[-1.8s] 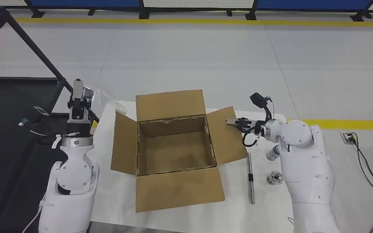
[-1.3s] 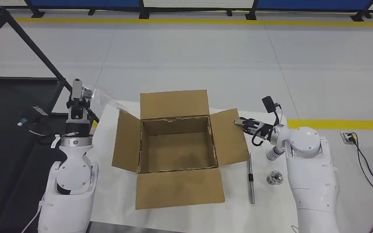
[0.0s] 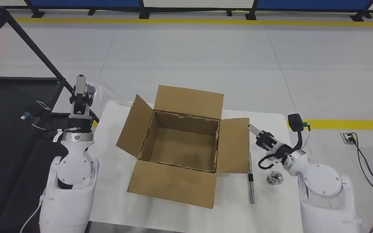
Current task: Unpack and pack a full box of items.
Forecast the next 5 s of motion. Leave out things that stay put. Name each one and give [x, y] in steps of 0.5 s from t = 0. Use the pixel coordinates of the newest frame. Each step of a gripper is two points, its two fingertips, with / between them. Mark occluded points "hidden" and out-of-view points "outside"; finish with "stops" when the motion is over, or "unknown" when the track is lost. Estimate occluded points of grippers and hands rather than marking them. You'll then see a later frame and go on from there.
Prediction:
metal rod with black band: [251, 177] [251, 177] [251, 177] [251, 177] [251, 177] [251, 177] [252, 177] [253, 175] [257, 158] [228, 132] [180, 129]
clear plastic bag: [104, 96] [104, 93] [105, 95] [104, 96] [103, 97] [103, 97] [102, 97] [101, 97] [98, 98] [84, 102] [69, 105]
robot's left gripper: [85, 87]/[81, 77] [87, 84]/[83, 74] [88, 85]/[84, 76] [86, 87]/[82, 78] [83, 89]/[79, 80] [84, 88]/[79, 79] [82, 89]/[78, 80] [80, 89]/[75, 81] [80, 89]/[75, 81] [65, 95]/[57, 88] [45, 105]/[32, 99]
robot's right gripper: [248, 126]/[261, 138] [249, 186]/[278, 177] [243, 191]/[274, 181] [236, 182]/[263, 178] [238, 176]/[260, 176] [242, 175]/[255, 175] [244, 176]/[253, 176] [246, 177]/[251, 177] [264, 158]/[265, 158] [224, 131]/[225, 131] [169, 134]/[170, 133]

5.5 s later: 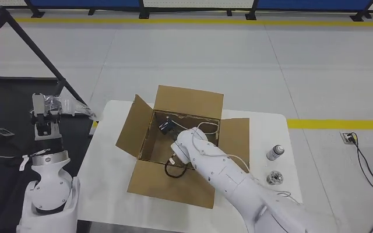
metal rod with black band: [181, 140] [188, 147] stops
round metal part: [275, 178] [275, 178] [275, 178] [275, 178] hidden [275, 178] [273, 173] [253, 157] [191, 156] hidden hidden
clear plastic bag: [68, 106] [68, 105] [73, 104] [84, 101] [92, 101] [100, 100] [99, 101] [96, 102] [89, 104] [85, 105] [85, 104]
robot's left gripper: [49, 103]/[37, 96] [50, 102]/[38, 94] [55, 99]/[44, 92] [64, 95]/[55, 88] [74, 94]/[66, 87] [82, 91]/[77, 84] [81, 92]/[76, 85] [78, 93]/[72, 86] [71, 98]/[62, 91] [67, 100]/[58, 93] [67, 99]/[57, 92]
robot's right gripper: [183, 142]/[184, 141] [182, 149]/[192, 142] [168, 143]/[183, 132] [172, 155]/[198, 138] [259, 160]/[302, 162] [261, 176]/[293, 183] [266, 174]/[285, 179] [250, 147]/[266, 147] [179, 150]/[192, 143] [186, 140]/[198, 137] [186, 141]/[201, 137]

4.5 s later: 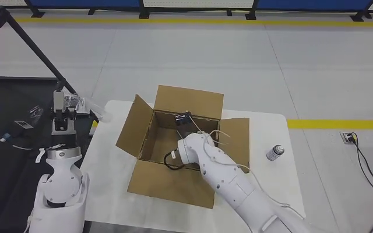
small spray can: [275, 153] [275, 153] [275, 153] [275, 153] hidden [275, 153] [274, 145] [246, 135] [206, 137] hidden hidden
clear plastic bag: [85, 105] [85, 104] [85, 104] [87, 104] [92, 103] [95, 103] [95, 102] [92, 103] [88, 104] [85, 105] [83, 105]
robot's left gripper: [67, 100]/[58, 93] [67, 99]/[57, 92] [66, 99]/[57, 92] [69, 97]/[61, 90] [74, 96]/[66, 88] [77, 94]/[71, 87] [75, 95]/[69, 88] [77, 95]/[71, 88] [65, 100]/[55, 94] stops
robot's right gripper: [186, 140]/[198, 137] [186, 141]/[201, 137] [179, 140]/[204, 134] [172, 138]/[202, 128] [253, 134]/[293, 139] [265, 142]/[296, 152] [272, 144]/[280, 147] [256, 123]/[266, 124] [177, 143]/[185, 139] [172, 148]/[178, 144] [164, 151]/[187, 137]

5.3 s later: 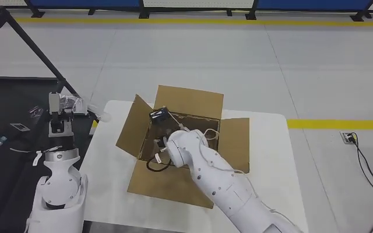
clear plastic bag: [82, 105] [83, 105] [79, 104] [75, 104] [74, 105] [74, 106] [76, 106] [78, 107] [78, 110] [72, 116] [68, 117]
robot's left gripper: [64, 101]/[53, 95] [66, 98]/[57, 91] [63, 98]/[55, 89] [53, 100]/[44, 92] [56, 102]/[46, 94] [56, 104]/[46, 96] [57, 102]/[47, 94] [56, 101]/[46, 92] [59, 105]/[51, 95] [53, 113]/[44, 102] [51, 116]/[41, 105]
robot's right gripper: [153, 143]/[183, 129] [180, 143]/[216, 131] [216, 123]/[246, 128] [237, 127]/[253, 142] [211, 131]/[222, 137] [173, 139]/[196, 139] [171, 147]/[197, 145] [169, 138]/[194, 136] [157, 138]/[181, 134] [108, 126]/[137, 121] [73, 141]/[110, 130]

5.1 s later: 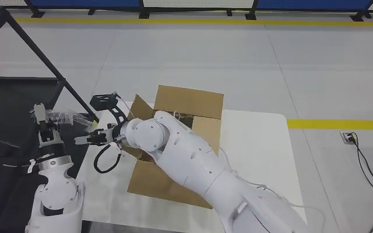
brown cardboard box: [176, 146] [178, 146] [178, 148] [178, 148] [178, 148] [178, 148] [178, 148] [178, 148] [178, 150] [176, 154] [175, 157]
clear plastic bag: [67, 118] [71, 115] [73, 113] [78, 110] [81, 108] [89, 106] [94, 105] [96, 105] [97, 105] stops
robot's left gripper: [49, 117]/[38, 105] [53, 112]/[43, 101] [56, 110]/[48, 98] [60, 107]/[53, 95] [64, 105]/[58, 93] [73, 100]/[69, 88] [75, 99]/[72, 88] [76, 98]/[74, 86] [76, 99]/[74, 87] [80, 98]/[78, 86] [82, 97]/[80, 86]
robot's right gripper: [74, 141]/[111, 131] [93, 130]/[128, 124] [122, 128]/[153, 126] [138, 136]/[166, 136] [146, 110]/[172, 111] [153, 105]/[178, 108] [208, 79]/[224, 93] [219, 86]/[229, 103] [220, 87]/[220, 102] [219, 93]/[215, 101] [201, 121]/[205, 125]

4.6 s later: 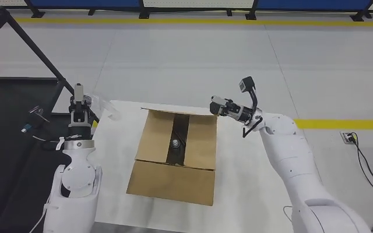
brown cardboard box: [175, 156] [175, 157] [175, 157] [175, 157] [175, 157] [175, 157] [175, 157] [177, 145] stops
robot's left gripper: [80, 98]/[79, 86] [82, 97]/[80, 86] [81, 99]/[78, 88] [81, 97]/[78, 85] [82, 96]/[79, 84] [85, 92]/[83, 80] [80, 92]/[78, 80] [77, 94]/[75, 82] [74, 97]/[70, 85] [75, 96]/[68, 86] [98, 88]/[65, 83]
robot's right gripper: [213, 98]/[211, 105] [197, 125]/[204, 130] [184, 128]/[200, 134] [184, 128]/[200, 134] [195, 150]/[206, 145] [221, 199]/[229, 185] [207, 206]/[216, 195] [210, 197]/[207, 182] [197, 145]/[204, 144] [197, 128]/[206, 137] [197, 127]/[204, 138]

